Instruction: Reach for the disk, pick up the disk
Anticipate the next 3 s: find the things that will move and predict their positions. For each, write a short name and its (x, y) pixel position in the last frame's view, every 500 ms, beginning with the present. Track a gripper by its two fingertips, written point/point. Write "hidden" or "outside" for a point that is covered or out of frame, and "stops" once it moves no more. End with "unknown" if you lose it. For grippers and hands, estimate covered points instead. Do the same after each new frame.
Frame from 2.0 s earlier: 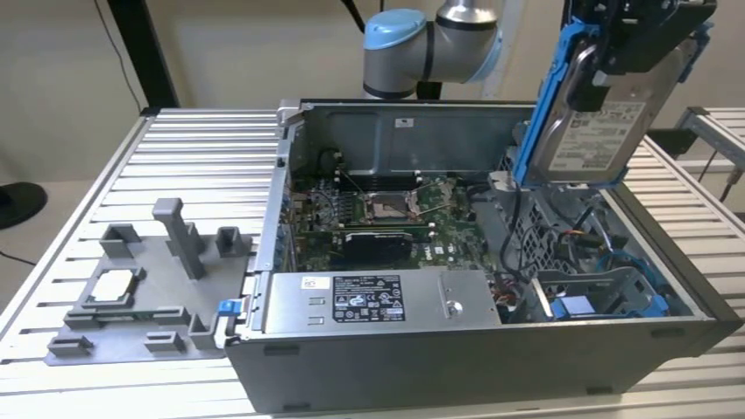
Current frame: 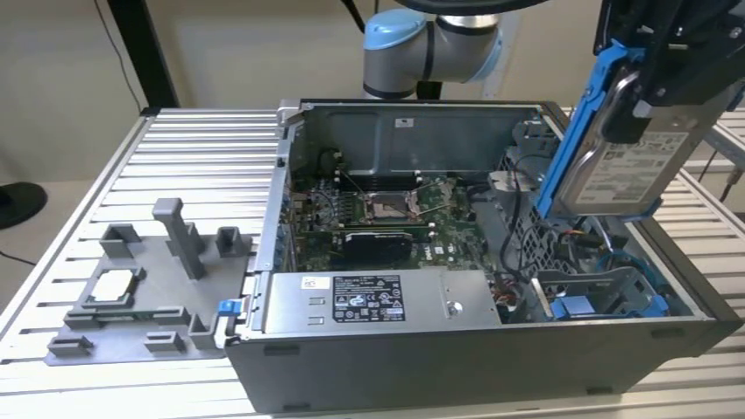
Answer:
hard disk in blue caddy: (634, 135) (641, 141) (648, 147) (654, 152) (664, 157) (673, 161) (679, 164)
gripper: (626, 131)/(626, 131) (635, 139)/(635, 139) (641, 143)/(641, 143) (646, 148)/(646, 148) (653, 151)/(653, 151) (669, 157)/(669, 157) (673, 159)/(673, 159)

